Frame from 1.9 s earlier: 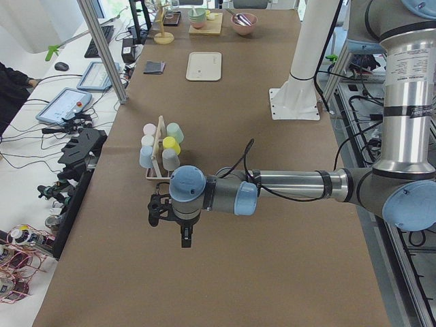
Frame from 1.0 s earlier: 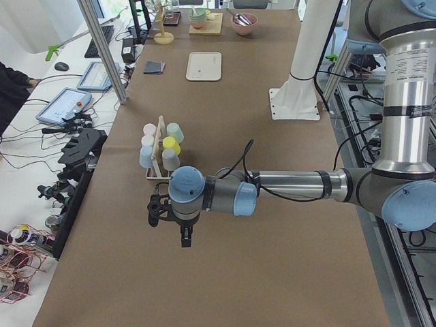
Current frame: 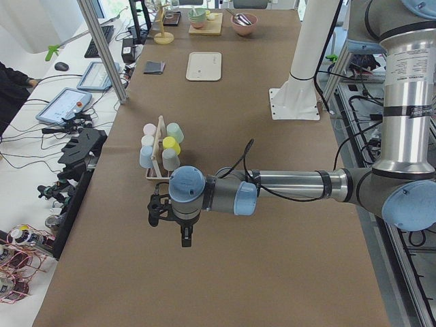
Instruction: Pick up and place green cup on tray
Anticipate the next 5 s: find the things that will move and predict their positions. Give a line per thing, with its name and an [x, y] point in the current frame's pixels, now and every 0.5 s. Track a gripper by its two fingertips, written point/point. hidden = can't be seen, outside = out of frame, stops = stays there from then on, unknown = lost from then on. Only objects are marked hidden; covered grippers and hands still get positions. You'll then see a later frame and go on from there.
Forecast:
robot's left gripper: [187, 240]/[188, 214] [187, 239]/[188, 213] [185, 232]/[185, 207] [182, 185]/[182, 163] [186, 140]/[184, 122] [195, 107]/[197, 91] [198, 98]/[207, 86] [196, 100]/[212, 100] [192, 99]/[206, 111] [189, 101]/[197, 117] [185, 114]/[192, 129]
robot's right gripper: [222, 4]/outside [222, 4]/outside [223, 5]/outside [223, 5]/outside [223, 5]/outside [223, 4]/outside [221, 7]/[221, 2] [217, 23]/[217, 18] [210, 37]/[210, 32] [201, 48]/[202, 43] [201, 51]/[201, 47]

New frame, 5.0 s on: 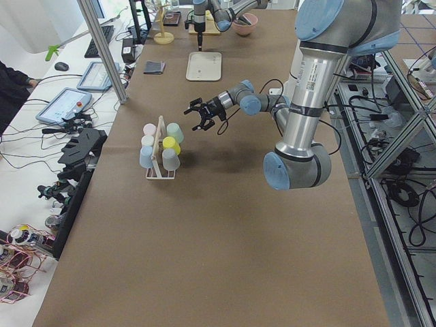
pale green cup: [175, 133] [175, 133] [175, 133] [175, 133] [175, 133] [175, 132] [175, 132] [175, 132] [173, 130] [171, 127] [168, 126]
cream rectangular tray: [204, 66] [204, 66] [204, 66] [204, 66] [205, 66] [206, 67] [205, 67] [202, 68] [201, 75] [200, 86] [205, 94]
robot's left gripper: [185, 113]/[193, 128] [186, 120]/[192, 134] [186, 124]/[191, 136] [183, 123]/[188, 135] [180, 125]/[185, 137] [174, 125]/[179, 138] [168, 128]/[173, 141] [166, 129]/[171, 142] [166, 128]/[170, 140] [162, 126]/[165, 135] [158, 120]/[160, 130]
robot's right gripper: [201, 51]/[201, 46] [201, 53]/[201, 48] [201, 54]/[201, 50] [202, 55]/[202, 52] [202, 55]/[202, 53] [202, 55]/[202, 54] [201, 55]/[201, 54] [199, 55]/[199, 55] [198, 59]/[198, 59] [201, 74]/[201, 74] [205, 80]/[205, 80]

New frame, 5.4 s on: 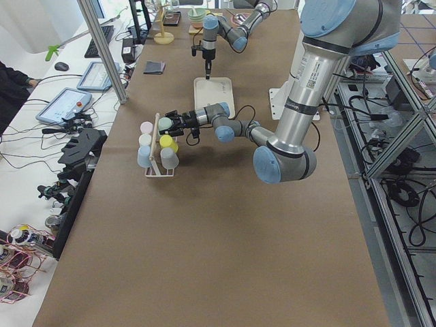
pale green cup: [167, 126] [167, 128] [169, 129] [171, 129] [171, 126] [169, 119] [167, 111] [168, 102] [169, 92] [176, 87] [191, 87]
robot's left gripper: [158, 123]/[160, 132] [158, 126]/[160, 136] [162, 127]/[164, 136] [163, 128]/[165, 138] [164, 124]/[165, 134] [163, 118]/[165, 127] [158, 106]/[158, 116] [154, 79]/[153, 91] [157, 77]/[160, 90] [166, 85]/[175, 91] [190, 85]/[200, 84]
robot's right gripper: [208, 80]/[208, 80] [208, 81]/[208, 81] [206, 83]/[206, 83] [205, 84]/[205, 84] [205, 84]/[205, 84] [205, 84]/[205, 84] [202, 82]/[203, 77] [195, 65]/[196, 58] [194, 40]/[192, 32] [203, 19]/[200, 12] [217, 9]/[216, 3]

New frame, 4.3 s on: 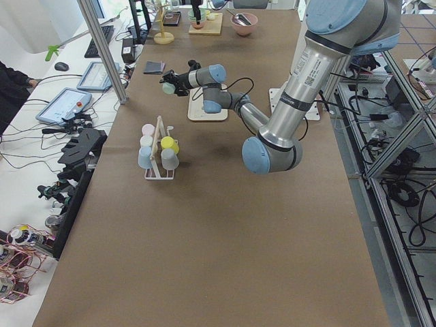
pale green cup: [169, 87] [184, 87] [200, 87] [207, 88] [206, 90] [205, 92] stops
robot's left gripper: [160, 81]/[167, 92] [179, 86]/[189, 87] [200, 87]/[209, 83] [205, 94]/[214, 89] [202, 95]/[211, 90] stops
robot's right gripper: [198, 28]/[195, 21] [210, 12]/[209, 6] [223, 7]/[222, 1] stops

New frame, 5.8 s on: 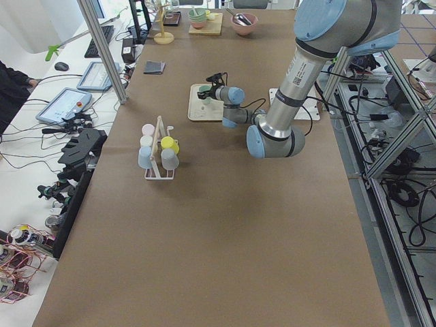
robot's left gripper: [199, 94]/[210, 89] [199, 95]/[211, 90] [200, 95]/[213, 89] [201, 83]/[215, 77] [199, 61]/[213, 56] [164, 67]/[177, 63] [136, 118]/[146, 105] [154, 175]/[156, 154] [181, 221]/[181, 198] [189, 244]/[187, 218] [187, 245]/[185, 219]

